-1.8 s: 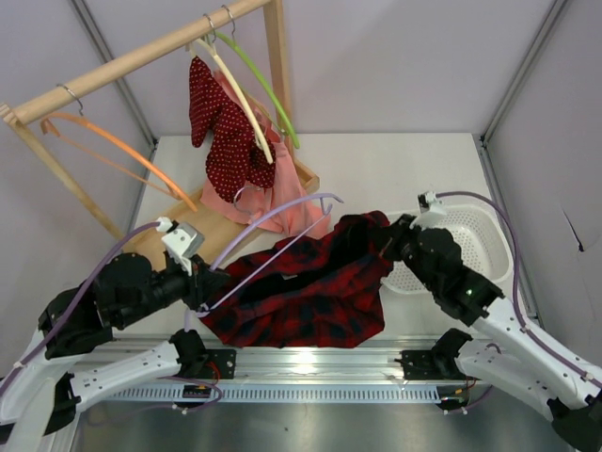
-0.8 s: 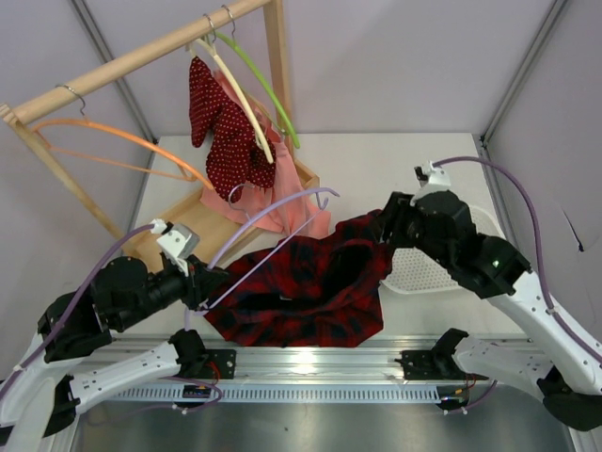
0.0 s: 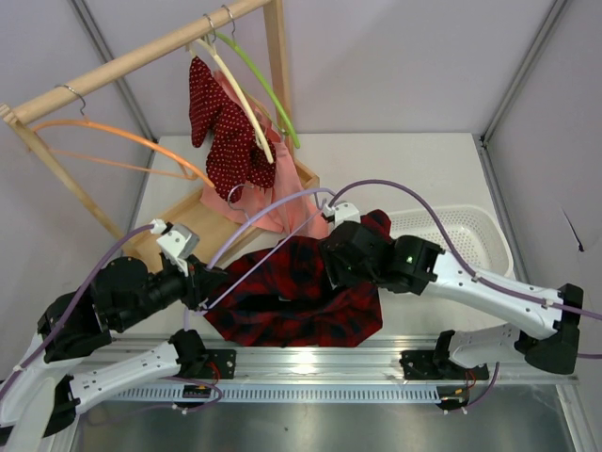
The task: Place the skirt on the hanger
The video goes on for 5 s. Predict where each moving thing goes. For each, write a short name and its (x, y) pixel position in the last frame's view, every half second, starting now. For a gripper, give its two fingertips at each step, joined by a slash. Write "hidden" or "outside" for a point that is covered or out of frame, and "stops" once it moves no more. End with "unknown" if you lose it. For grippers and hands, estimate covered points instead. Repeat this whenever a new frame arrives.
red and black plaid skirt: (307, 287) (307, 287) (307, 287) (306, 287) (311, 282) (315, 281) (317, 281) stops
purple hanger: (261, 238) (261, 239) (259, 239) (258, 238) (258, 236) (264, 239) (271, 239) (277, 238) (279, 237) (277, 235) (275, 233)
robot's left gripper: (224, 271)/(226, 273) (222, 272)/(224, 274) (220, 273)/(223, 274) (220, 273)/(222, 275) (221, 273)/(223, 275) (225, 273)/(227, 275) (234, 272)/(236, 274) (247, 275)/(249, 277) stops
robot's right gripper: (327, 273)/(344, 265) (333, 271)/(348, 267) (340, 254)/(340, 254) (353, 233)/(353, 233) (355, 204)/(355, 204) (353, 202)/(353, 202) (360, 195)/(360, 195) (370, 189)/(370, 189) (367, 185)/(367, 185) (356, 184)/(356, 184) (356, 181)/(356, 181)

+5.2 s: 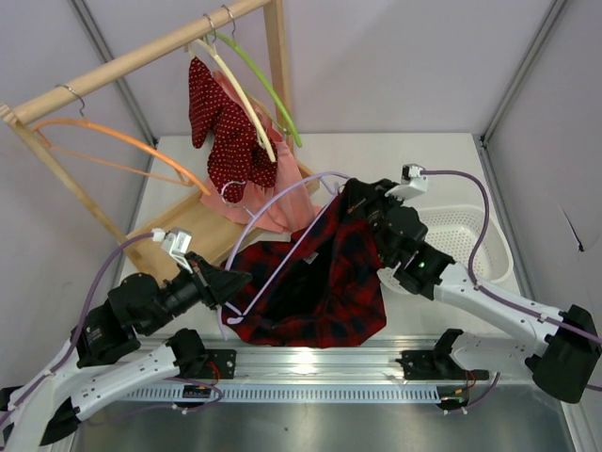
robot's right gripper: (352, 180)/(352, 180) (349, 176)/(349, 176) (348, 177)/(348, 177) (349, 177)/(349, 177) (351, 175)/(351, 175) (347, 177)/(347, 177) (347, 175)/(347, 175) (347, 173)/(347, 173) (343, 174)/(343, 174) (342, 170)/(342, 170) (335, 166)/(335, 166)

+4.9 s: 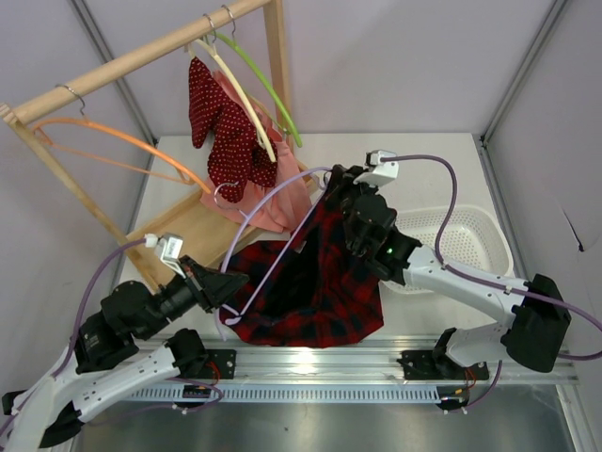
red and black plaid skirt: (314, 274) (312, 273) (311, 274) (311, 275) (311, 274) (290, 268) (300, 259) (285, 277) (267, 294) (263, 291) (266, 295)
purple hanger: (265, 228) (262, 226) (261, 225) (255, 223) (255, 221) (256, 197) (283, 158) (263, 193) (220, 228) (196, 233) (217, 234)
robot's left gripper: (246, 275)/(247, 275) (244, 272)/(245, 273) (244, 272)/(245, 273) (236, 271)/(238, 272) (234, 267)/(236, 269) (224, 235)/(227, 237) (246, 188)/(249, 191) (227, 222)/(230, 224) (180, 263)/(182, 266) (163, 270)/(165, 271) (185, 264)/(188, 266)
robot's right gripper: (337, 166)/(337, 166) (330, 165)/(330, 165) (323, 172)/(323, 172) (321, 178)/(321, 178) (323, 180)/(338, 181) (383, 176)/(412, 177) (390, 187)/(425, 184) (392, 185)/(428, 180) (354, 172)/(389, 166) (253, 160)/(284, 142) (251, 209)/(281, 191)

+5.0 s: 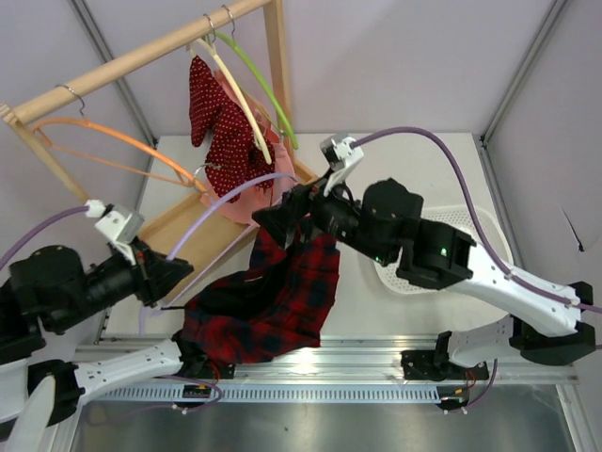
red and black plaid skirt: (266, 296) (275, 293) (279, 287) (290, 278) (312, 259) (316, 266) (317, 270) (317, 269) (312, 269) stops
purple hanger: (219, 234) (266, 221) (273, 210) (291, 196) (324, 175) (329, 189) (328, 199) (327, 202) (321, 199) stops
robot's left gripper: (190, 264)/(192, 265) (242, 246)/(244, 248) (247, 237)/(249, 239) (254, 227)/(257, 229) (232, 195)/(261, 225) (252, 143)/(286, 174) (302, 155)/(320, 170) (319, 160)/(319, 160) (317, 152)/(317, 152) (315, 146)/(315, 146) (310, 144)/(310, 144)
robot's right gripper: (253, 213)/(282, 195) (252, 238)/(281, 230) (253, 199)/(280, 200) (254, 183)/(257, 184) (294, 178)/(294, 178) (304, 201)/(305, 201) (305, 213)/(306, 213) (309, 213)/(313, 213) (294, 237)/(319, 232) (290, 253)/(322, 244) (292, 240)/(318, 235)

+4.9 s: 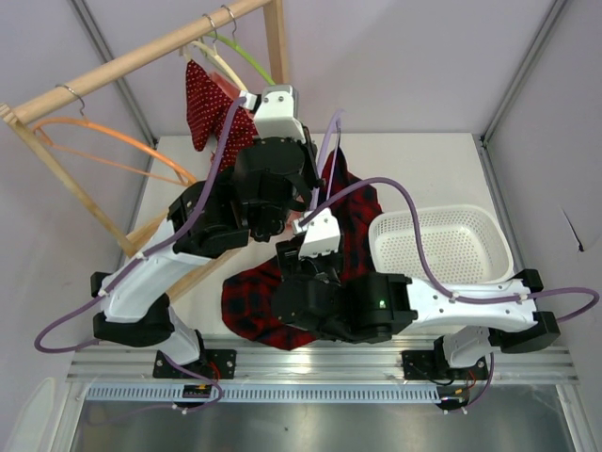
red and black plaid skirt: (309, 268) (309, 268) (311, 271) (314, 280) (333, 293) (360, 311) (348, 320) (331, 317) (313, 297) (262, 268) (238, 252)
purple hanger: (318, 196) (319, 196) (325, 198) (341, 205) (354, 213) (367, 231) (328, 259) (285, 223) (265, 194) (225, 157) (203, 143)
orange hanger: (120, 152) (120, 152) (120, 152) (120, 152) (120, 152) (120, 152) (119, 152) (103, 157) (97, 163) stops
robot's left gripper: (312, 145)/(312, 145) (308, 143)/(308, 143) (306, 142)/(306, 142) (288, 138)/(332, 135) (174, 131)/(218, 121) (192, 147)/(239, 136) (191, 159)/(229, 146) (169, 184)/(199, 168) (152, 191)/(179, 175) (150, 192)/(178, 177) (148, 193)/(176, 179)
robot's right gripper: (288, 243)/(317, 237) (303, 236)/(327, 234) (313, 244)/(317, 244) (341, 249)/(345, 248) (372, 265)/(376, 263) (408, 279)/(410, 276) (384, 300)/(385, 296) (335, 264)/(338, 260) (308, 232)/(311, 229) (260, 203)/(264, 200) (233, 186)/(236, 184)

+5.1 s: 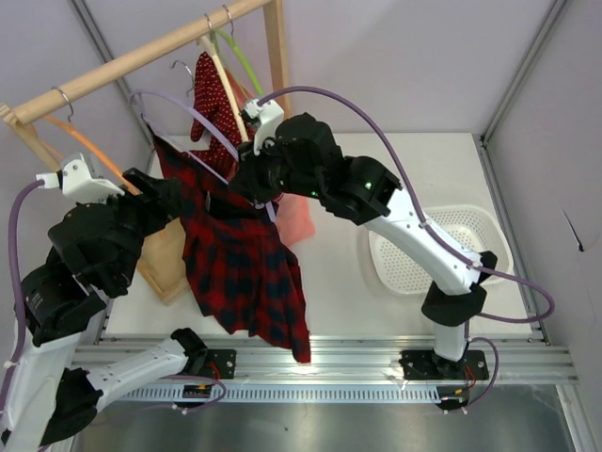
red and black plaid skirt: (235, 250) (228, 224) (222, 214) (220, 214) (220, 212) (218, 213) stops
purple hanger: (200, 141) (200, 121) (196, 111) (193, 107) (190, 104) (187, 106) (188, 109) stops
orange hanger: (95, 165) (99, 162) (102, 160) (103, 160) (102, 160) (99, 162) (102, 158) (127, 146) (116, 153) (123, 149) (124, 149)
robot's left gripper: (148, 193)/(176, 179) (153, 191)/(181, 177) (162, 190)/(190, 177) (170, 197)/(197, 185) (175, 200)/(203, 190) (174, 201)/(203, 192) (177, 199)/(209, 191) (186, 155)/(224, 153) (218, 153)/(259, 156) (275, 225)/(305, 248) (265, 264)/(297, 272)
robot's right gripper: (231, 184)/(234, 182) (228, 158)/(231, 156) (216, 153)/(220, 151) (215, 149)/(219, 147) (208, 146)/(211, 144) (195, 143)/(211, 136) (187, 125)/(221, 108) (358, 159)/(398, 148) (418, 226)/(457, 224) (396, 237)/(433, 240) (387, 200)/(418, 208)

